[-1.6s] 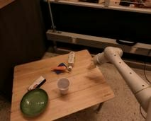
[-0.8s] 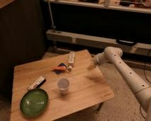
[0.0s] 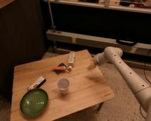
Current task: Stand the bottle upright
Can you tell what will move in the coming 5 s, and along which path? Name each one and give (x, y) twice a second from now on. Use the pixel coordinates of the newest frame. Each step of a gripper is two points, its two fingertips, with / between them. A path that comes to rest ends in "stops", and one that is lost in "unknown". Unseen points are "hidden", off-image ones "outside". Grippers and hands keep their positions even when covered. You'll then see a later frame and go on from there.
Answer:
robot's right gripper: (91, 61)/(88, 70) (91, 60)/(88, 69) (91, 60)/(87, 69) (92, 52)/(86, 61) (94, 50)/(87, 58) (95, 53)/(86, 56) (96, 57)/(86, 57) (95, 60)/(85, 59) (90, 67)/(80, 67) (83, 64)/(72, 62) (76, 59)/(65, 57)

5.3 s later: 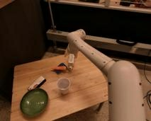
robot's right gripper: (75, 58)/(65, 57) (78, 58)/(68, 57) (78, 60)/(68, 59) (77, 60)/(67, 60) (76, 61)/(66, 61) (75, 60)/(65, 61) (76, 61)/(65, 61) (76, 62)/(66, 63) (76, 63)/(66, 63) (76, 63)/(66, 64) (73, 64)/(70, 64)

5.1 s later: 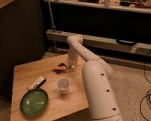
clear plastic bottle with white cap: (72, 60) (79, 61) (86, 63) (83, 65) (79, 69) (79, 74) (80, 77) (83, 82) (84, 87) stops
robot's right gripper: (73, 64)/(71, 64) (81, 66)/(81, 66) (85, 68)/(84, 68) (79, 70)/(78, 69) (75, 74)/(75, 74) (79, 78)/(78, 77) (80, 81)/(80, 80) (83, 86)/(83, 85) (83, 90)/(83, 89) (83, 91)/(82, 90) (85, 86)/(85, 85)

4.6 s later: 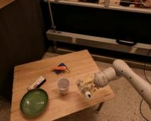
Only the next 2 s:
robot's right gripper: (83, 90)/(82, 89) (85, 85)/(85, 84) (83, 86)/(83, 85) (82, 86)/(82, 85) (84, 86)/(84, 84)

